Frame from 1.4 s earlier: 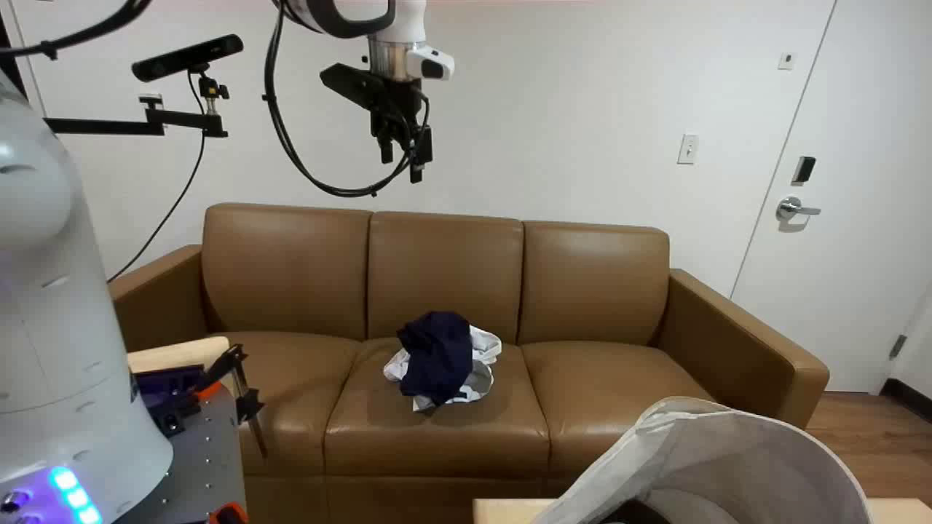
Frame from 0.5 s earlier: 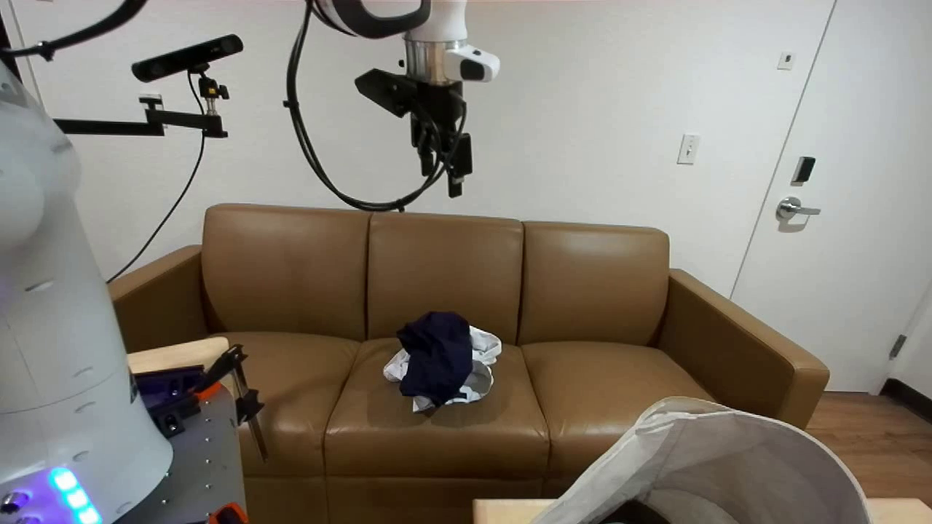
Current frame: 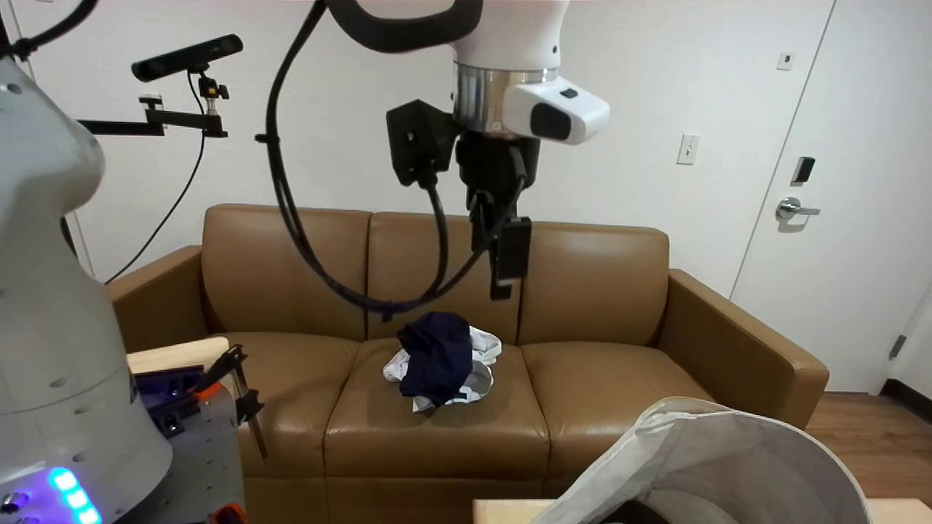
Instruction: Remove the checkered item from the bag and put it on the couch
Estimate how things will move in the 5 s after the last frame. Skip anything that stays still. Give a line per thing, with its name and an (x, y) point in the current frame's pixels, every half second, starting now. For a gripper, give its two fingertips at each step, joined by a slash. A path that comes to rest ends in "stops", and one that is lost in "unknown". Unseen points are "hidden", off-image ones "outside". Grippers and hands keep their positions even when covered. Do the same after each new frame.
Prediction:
gripper: (498, 299)/(481, 255) (487, 380)/(483, 308) (576, 470)/(549, 384) (609, 508)/(573, 419) (651, 521)/(601, 443) outside outside outside outside outside outside

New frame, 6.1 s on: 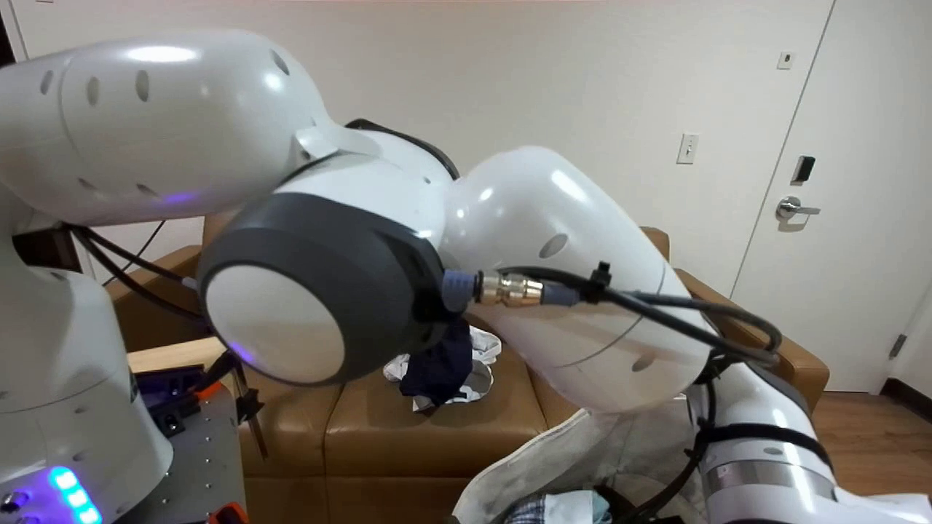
checkered shirt: (550, 515) (563, 512) (575, 508) (630, 489) (713, 459) (668, 481) hidden (617, 512) (692, 469) (692, 360) (640, 280)
white canvas bag: (626, 473) (632, 471) (638, 469) (656, 466) (681, 462) (685, 462) (684, 467) (685, 465) (693, 460) stops
light teal and yellow garment: (597, 511) hidden hidden hidden (732, 485) hidden hidden hidden (671, 509) (669, 409) (633, 322)
gripper: outside outside/(719, 508) outside (713, 523)/(703, 509) (792, 427)/(780, 418) (723, 430)/(713, 420) outside outside (716, 419)/(707, 409) (713, 257)/(703, 252) (650, 152)/(641, 150)

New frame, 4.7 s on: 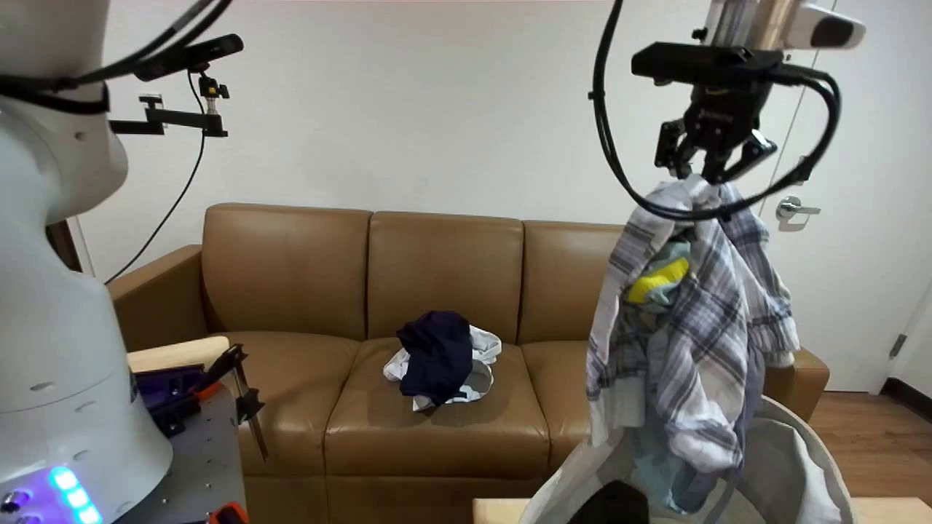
checkered shirt: (692, 325) (614, 258) (563, 277) (514, 302) (470, 325) (459, 330) (449, 334) (439, 340) (439, 346) (444, 350) (455, 343)
light teal and yellow garment: (668, 376) (615, 295) (565, 312) (514, 336) (470, 357) (464, 362) (458, 366) (453, 372) (452, 378) (454, 383) (460, 380)
navy blue garment: (435, 357) (435, 357) (435, 361) (435, 367) (435, 372) (435, 375) (434, 379) stops
gripper: (696, 210)/(686, 206) (617, 146)/(610, 144) (534, 175)/(528, 173) (498, 226)/(493, 223) (473, 266)/(468, 263) (453, 273)/(448, 270) (436, 274)/(431, 271) (419, 279)/(414, 277) (422, 291)/(417, 288) (423, 292)/(418, 290) (447, 284)/(442, 283)

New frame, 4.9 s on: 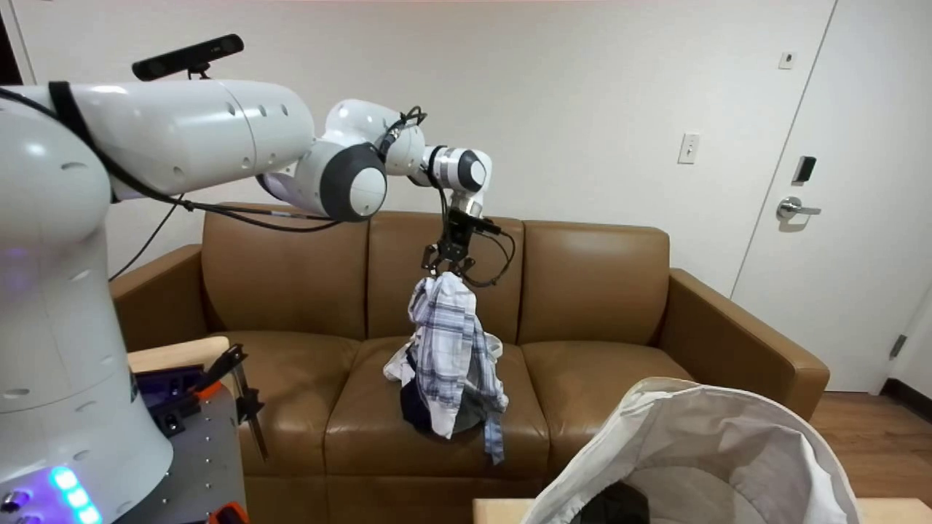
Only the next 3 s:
checkered shirt: (453, 349) (460, 326) (459, 329) (457, 333) stops
gripper: (444, 290)/(439, 289) (443, 267)/(439, 268) (448, 267)/(444, 269) (426, 292)/(422, 293) (412, 318)/(398, 321) (435, 300)/(411, 309) (457, 268)/(435, 279)

